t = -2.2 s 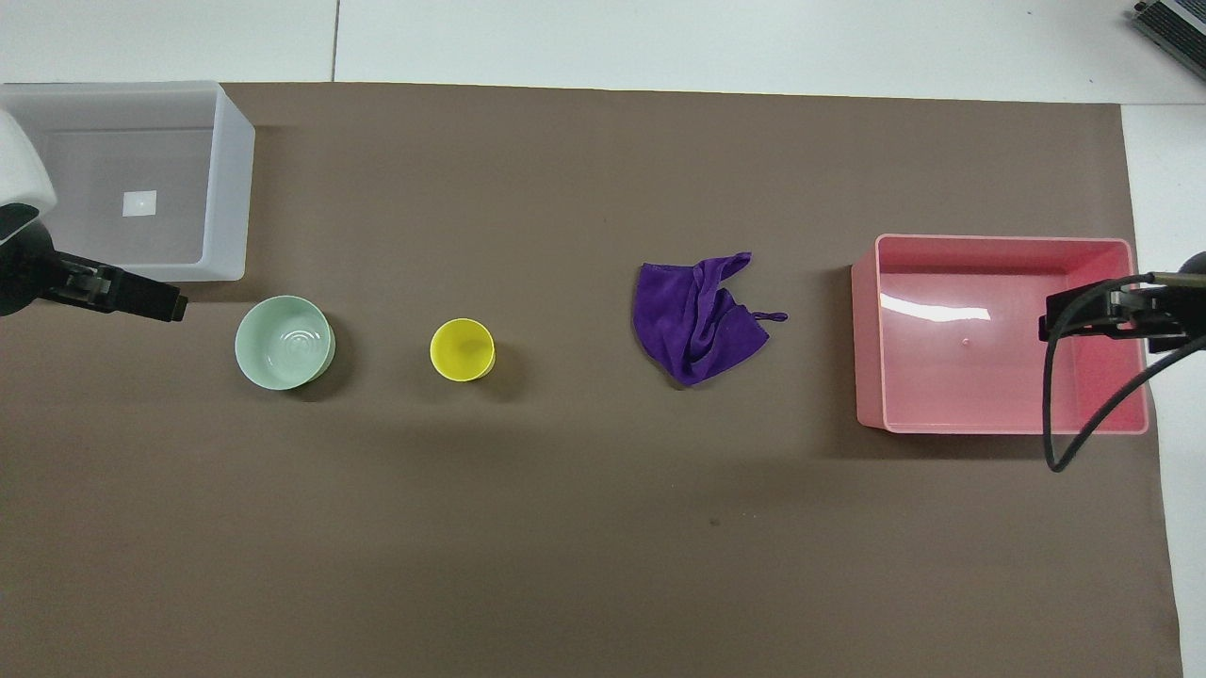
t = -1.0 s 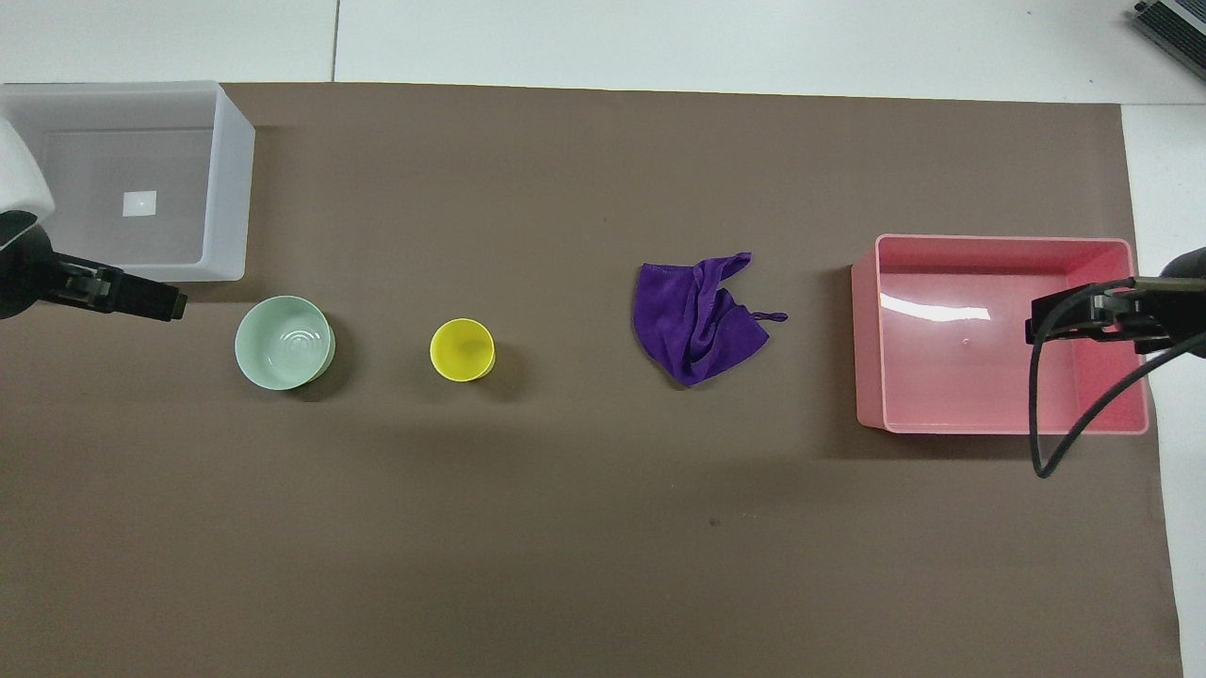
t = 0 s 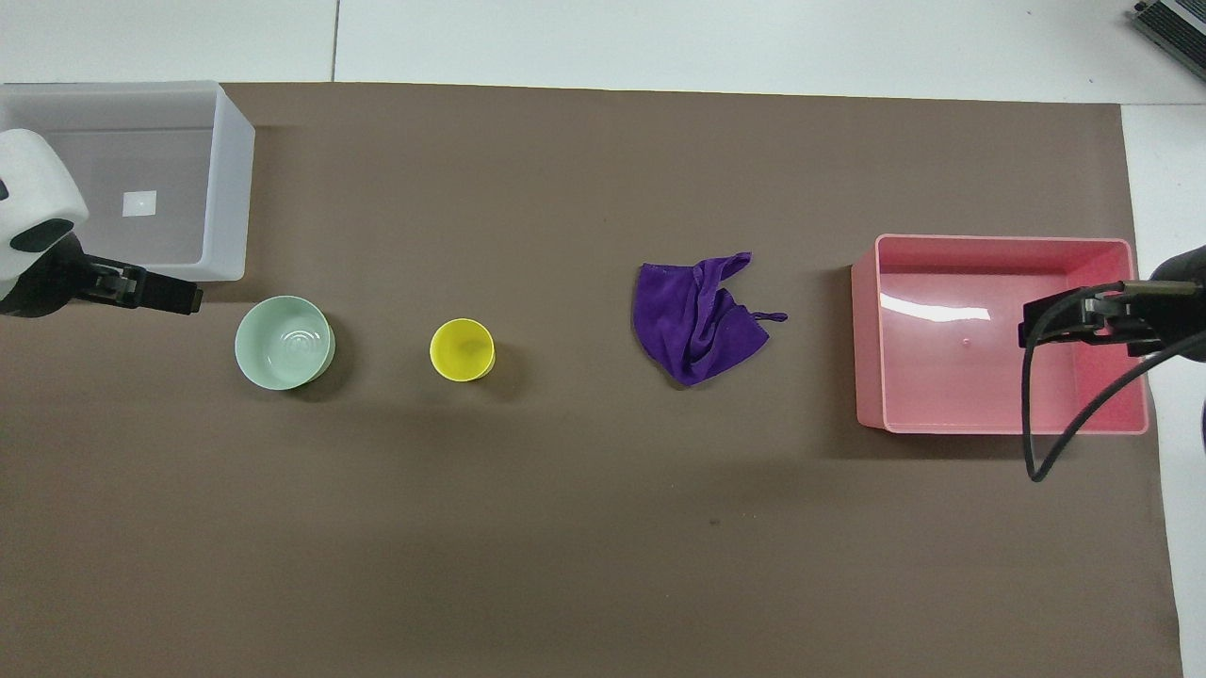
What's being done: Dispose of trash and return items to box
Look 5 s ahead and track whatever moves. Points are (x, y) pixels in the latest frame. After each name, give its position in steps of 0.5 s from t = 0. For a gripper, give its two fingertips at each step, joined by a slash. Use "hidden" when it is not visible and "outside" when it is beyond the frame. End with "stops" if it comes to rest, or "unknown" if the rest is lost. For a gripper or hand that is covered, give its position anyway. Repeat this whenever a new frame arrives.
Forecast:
light green bowl: (284, 343) (284, 343) (284, 343) (284, 343) (277, 332) (235, 281) (165, 232) (78, 162) (102, 168) (127, 180) (130, 187)
purple cloth: (699, 320) (699, 320) (699, 320) (699, 320) (699, 320) (700, 320) (719, 319) (806, 315) (869, 324) (997, 311) (1026, 323)
robot's left gripper: (188, 288)/(96, 270) (219, 287)/(139, 276) (257, 313)/(185, 304) (277, 324)/(214, 319) (251, 318)/(241, 317) (168, 254)/(167, 253) (96, 192)/(94, 192) (17, 154)/(15, 155) (45, 160)/(44, 160) (73, 170)/(71, 170) (79, 181)/(75, 181)
robot's right gripper: (1131, 343)/(1027, 336) (1043, 308)/(947, 305) (840, 290)/(762, 285) (756, 301)/(687, 300) (724, 308)/(660, 311) (706, 317)/(680, 318) (716, 314)/(712, 314) (805, 312)/(800, 312) (875, 323)/(870, 322) (1010, 312)/(1005, 312) (1036, 330)/(1032, 329)

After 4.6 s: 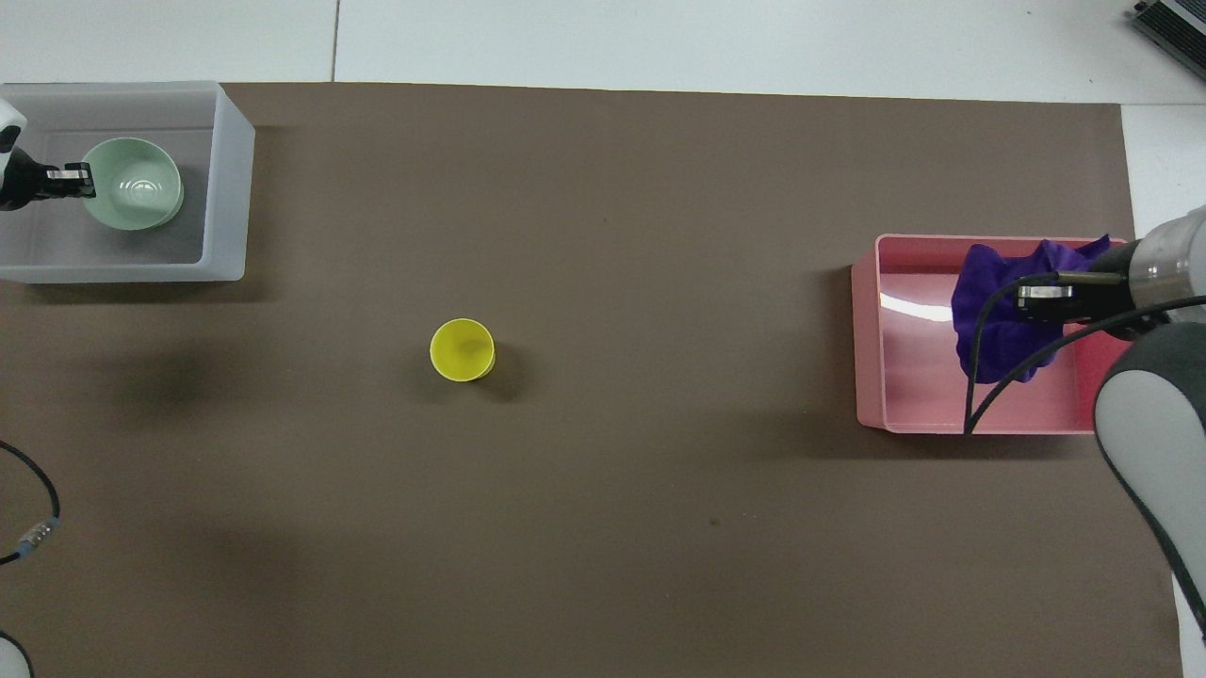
yellow cup: (462, 350) (462, 350) (462, 350) (462, 350) (462, 350) (462, 350) (462, 350) (438, 325) (319, 268) (157, 219) (83, 196)
purple cloth: (1021, 309) (1027, 326) (1005, 342) (982, 354) stops
robot's left gripper: (81, 175)/(79, 175) (81, 180)/(72, 181) (76, 155)/(10, 158) (144, 167)/(58, 159) (331, 259)/(256, 252) (436, 316)/(367, 313) (457, 337)/(409, 337) (434, 334)/(432, 334) (307, 254)/(305, 254) (99, 209)/(97, 209) (25, 172)/(23, 172)
robot's right gripper: (1028, 312)/(1023, 311) (1026, 335)/(1022, 334) (1007, 358)/(1000, 357) (1035, 342)/(978, 334) (1081, 316)/(997, 309) (1203, 332)/(1096, 321) (1185, 328)/(1078, 320) (1184, 328)/(1077, 320) (1175, 329)/(1068, 322) (1168, 349)/(1062, 343) (1166, 353)/(1060, 347)

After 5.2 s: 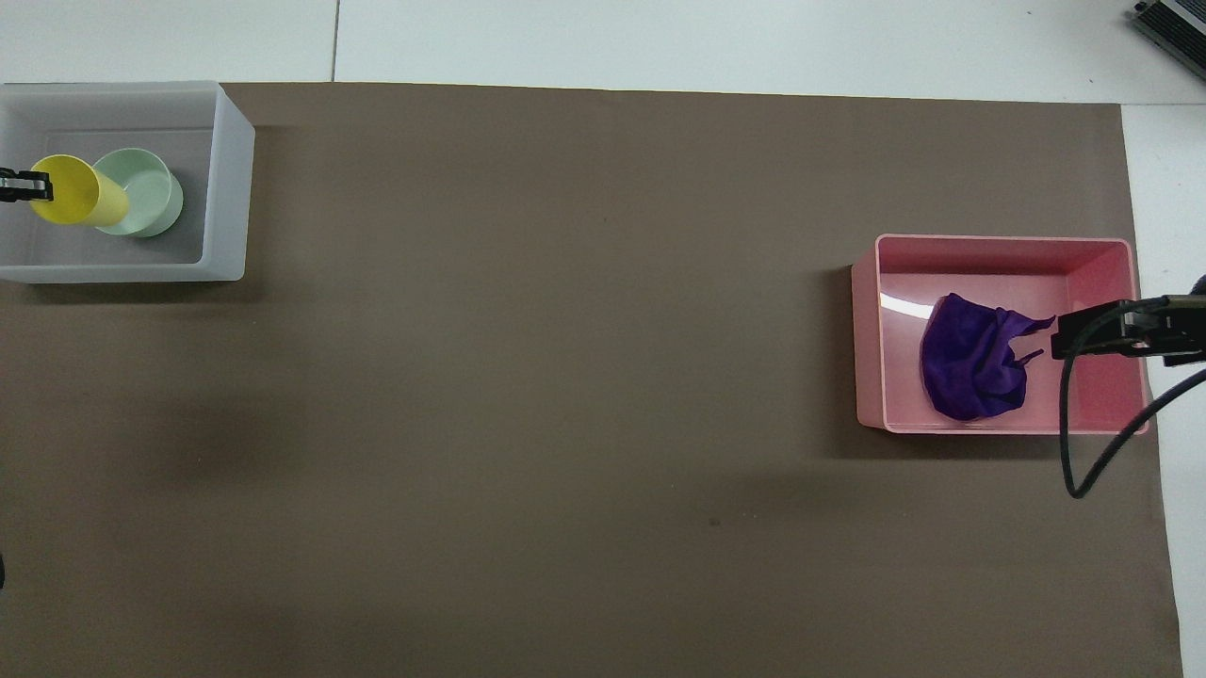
yellow cup: (77, 190) (93, 199) (102, 195) (104, 194) hidden hidden hidden (104, 196) stops
robot's left gripper: (37, 177)/(35, 177) (60, 187)/(53, 187) (79, 187)/(43, 186) (104, 165)/(22, 157) (213, 209)/(134, 191) (276, 247)/(193, 230) (206, 240)/(109, 220) (179, 276)/(77, 254) (167, 283)/(65, 262) (154, 283)/(50, 263) (152, 287)/(48, 268)

